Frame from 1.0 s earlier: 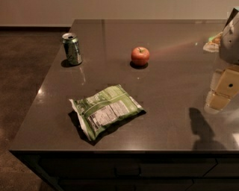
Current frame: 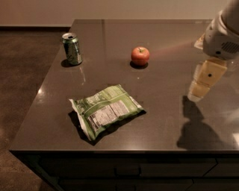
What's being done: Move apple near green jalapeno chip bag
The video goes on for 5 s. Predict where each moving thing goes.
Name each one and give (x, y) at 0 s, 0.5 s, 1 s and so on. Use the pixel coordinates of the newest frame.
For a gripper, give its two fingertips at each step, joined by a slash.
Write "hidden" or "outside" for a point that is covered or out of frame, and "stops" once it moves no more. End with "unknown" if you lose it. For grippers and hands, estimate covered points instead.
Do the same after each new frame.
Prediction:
red apple: (140, 56) (140, 56) (140, 56) (140, 56) (140, 56) (140, 56) (140, 56) (138, 57) (138, 56) (136, 61) (133, 67)
robot gripper: (193, 98)/(196, 45) (176, 86)/(185, 43) (163, 77)/(175, 42) (151, 71)/(165, 42) (140, 67)/(154, 43) (131, 65)/(146, 45) (128, 65)/(141, 48) (131, 64)/(138, 53) (133, 63)/(137, 53) (132, 68)/(135, 56) (131, 75)/(133, 62)

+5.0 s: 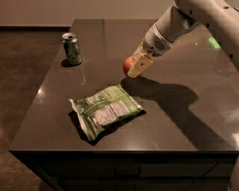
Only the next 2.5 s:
red apple: (133, 67) (130, 71) (128, 74) stops
robot gripper: (131, 75)/(133, 62) (128, 79)/(129, 66) (127, 82)/(127, 68) (128, 85)/(127, 69) (132, 88)/(128, 64) (135, 90)/(128, 60)

